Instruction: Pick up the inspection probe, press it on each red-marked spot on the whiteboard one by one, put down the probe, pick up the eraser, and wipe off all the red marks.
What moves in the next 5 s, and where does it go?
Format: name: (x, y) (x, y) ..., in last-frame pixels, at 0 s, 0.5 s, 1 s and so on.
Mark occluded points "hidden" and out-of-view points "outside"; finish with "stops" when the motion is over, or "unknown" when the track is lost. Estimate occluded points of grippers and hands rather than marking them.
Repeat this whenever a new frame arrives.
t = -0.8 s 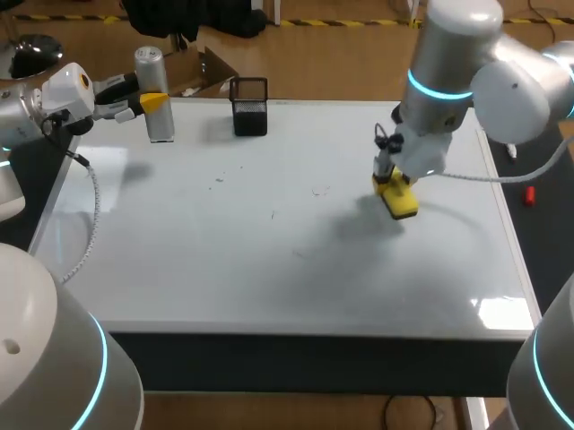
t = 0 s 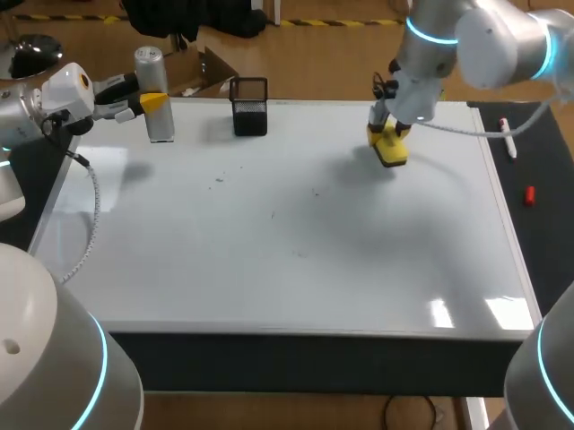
yellow eraser: (387, 144) (367, 136) (346, 128) (325, 120) (322, 121) stops
silver cylindrical probe: (155, 95) (155, 95) (155, 95) (155, 95) (155, 95) (155, 95) (155, 95) (155, 95) (155, 95) (155, 95) (172, 81)
robot's left gripper: (157, 83) (157, 83) (157, 83) (157, 83) (157, 83) (157, 83) (157, 83) (157, 83) (157, 83) (157, 83) (170, 75)
robot's right gripper: (387, 140) (356, 124) (333, 113) (325, 117) (321, 116) (343, 111) (377, 81) (414, 55) (434, 46) (436, 51) (437, 51)

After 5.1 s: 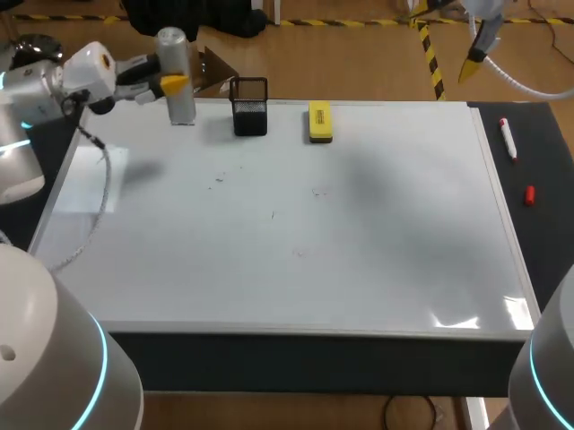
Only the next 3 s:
silver cylindrical probe: (177, 77) (219, 39) (240, 41) (246, 54) (251, 66) (252, 78) (251, 87)
robot's left gripper: (178, 66) (221, 26) (245, 27) (249, 40) (255, 57) (257, 64) (258, 63)

